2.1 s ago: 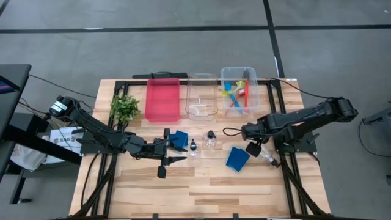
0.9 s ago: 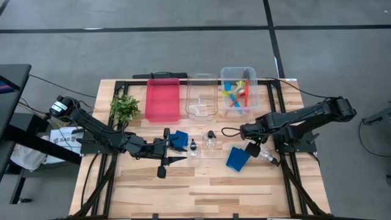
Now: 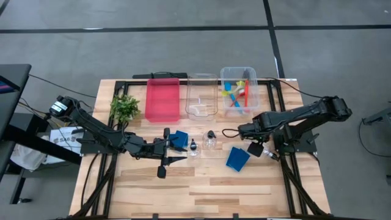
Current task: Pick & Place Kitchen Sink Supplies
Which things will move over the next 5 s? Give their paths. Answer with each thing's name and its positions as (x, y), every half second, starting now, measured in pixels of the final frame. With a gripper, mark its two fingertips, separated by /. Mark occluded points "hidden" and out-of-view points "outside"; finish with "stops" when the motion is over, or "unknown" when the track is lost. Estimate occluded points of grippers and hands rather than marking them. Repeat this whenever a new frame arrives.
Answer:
clear soap dispenser with black pump: (265, 151) (262, 147) (259, 142) (257, 140) (254, 142) (253, 143) (254, 142) (254, 141) (253, 140) (252, 139) (250, 135)
robot's right gripper: (256, 147)/(261, 138) (269, 160)/(274, 150) (265, 159)/(270, 150) (262, 157)/(268, 148) (264, 154)/(266, 151) (264, 154)/(265, 153) (263, 154)/(264, 153) (258, 161)/(263, 154) (261, 159)/(266, 154) (262, 158)/(264, 155) (262, 156)/(264, 153)

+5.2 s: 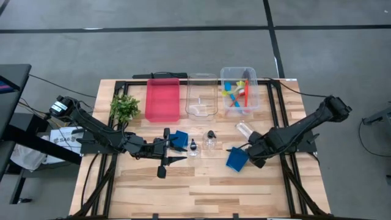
clear soap dispenser with black pump: (249, 133) (240, 118) (224, 88) (218, 66) (217, 72) (208, 86) (203, 94) stops
robot's right gripper: (261, 151)/(264, 147) (247, 134)/(250, 130) (228, 105)/(231, 100) (231, 71)/(234, 66) (227, 74)/(229, 69) (223, 81)/(220, 77) (217, 81)/(214, 77) (216, 81)/(213, 78) (220, 77)/(216, 73) (223, 71)/(225, 66) (226, 108)/(228, 105)

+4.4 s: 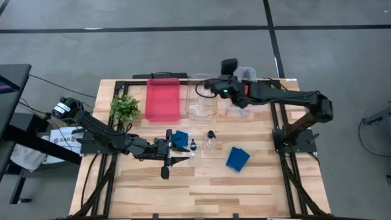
robot's right gripper: (221, 71)/(221, 65) (225, 100)/(227, 97) (226, 136)/(226, 133) (218, 146)/(219, 139) (213, 141)/(216, 130) (213, 139)/(216, 128) (208, 138)/(210, 127) (206, 136)/(210, 124) (206, 135)/(209, 125) (207, 133)/(208, 129) (211, 130)/(211, 126)

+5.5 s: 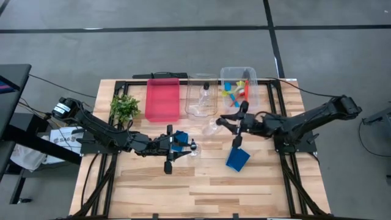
clear soap dispenser with black pump: (213, 126) (213, 111) (207, 101) (205, 102) (205, 102) (202, 103) stops
robot's left gripper: (191, 146)/(191, 152) (191, 146)/(191, 152) (191, 146)/(191, 152) (191, 146)/(191, 152) (191, 146)/(191, 152) (191, 146)/(191, 152) (191, 146)/(191, 152) (194, 152)/(193, 157) (196, 154)/(195, 160) (189, 149)/(189, 154) (186, 149)/(186, 155)
robot's right gripper: (219, 122)/(220, 118) (221, 109)/(222, 105) (211, 97)/(213, 94) (207, 95)/(209, 92) (207, 95)/(209, 92) (207, 97)/(210, 93) (206, 98)/(210, 92) (204, 107)/(207, 100) (206, 127)/(207, 118) (200, 148)/(200, 137) (194, 151)/(195, 139)

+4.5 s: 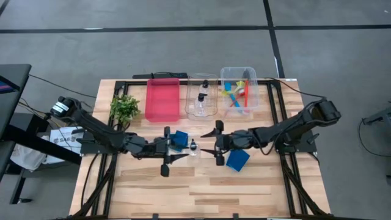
clear soap dispenser with black pump: (194, 150) (194, 150) (194, 149) (194, 147) (197, 141) (202, 112) (195, 82) (190, 75) (194, 79) (195, 82) (195, 82)
robot's right gripper: (200, 148)/(200, 137) (194, 151)/(195, 139) (187, 149)/(188, 138) (187, 144)/(187, 139) (192, 140)/(193, 134) (202, 113)/(203, 107) (191, 74)/(193, 69) (184, 63)/(186, 59) (187, 68)/(189, 65) (191, 70)/(193, 67) (194, 66)/(196, 61)

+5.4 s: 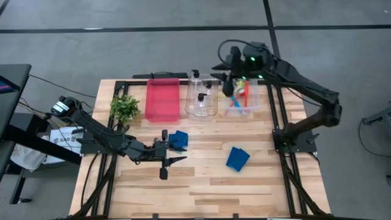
robot's left gripper: (187, 151)/(187, 157) (191, 151)/(190, 156) (194, 144)/(193, 149) (185, 142)/(185, 148) (182, 151)/(182, 157) (173, 146)/(173, 153) (171, 148)/(169, 157) (168, 149)/(167, 159) (168, 145)/(167, 158) (162, 136)/(163, 150) (161, 137)/(162, 150)
robot's right gripper: (209, 72)/(210, 67) (227, 99)/(228, 94) (228, 125)/(228, 121) (227, 135)/(227, 130) stops

